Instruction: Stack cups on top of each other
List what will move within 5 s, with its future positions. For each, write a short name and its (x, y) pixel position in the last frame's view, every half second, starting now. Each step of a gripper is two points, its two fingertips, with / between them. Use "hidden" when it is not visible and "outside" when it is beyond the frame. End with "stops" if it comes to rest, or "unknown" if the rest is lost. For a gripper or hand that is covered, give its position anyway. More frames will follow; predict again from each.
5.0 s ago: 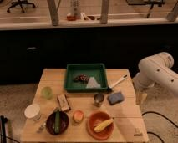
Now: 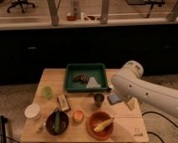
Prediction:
robot's right gripper: (132, 108)/(113, 93) (132, 108)/(112, 94) (132, 108)/(111, 95) (131, 108)/(110, 97) (131, 108)/(109, 99) (131, 107)/(108, 101) (130, 107)/(108, 102) (130, 106)/(107, 103) (130, 104)/(107, 103) (129, 102)/(108, 102) (129, 99)/(108, 101)

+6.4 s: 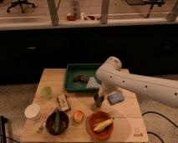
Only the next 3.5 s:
robot's right gripper: (121, 93)/(101, 97) (116, 93)/(97, 96) (112, 94)/(93, 95) (109, 96)/(90, 97) (109, 98)/(91, 98) (108, 100)/(90, 100) (105, 102)/(94, 102) (100, 101)/(99, 101)

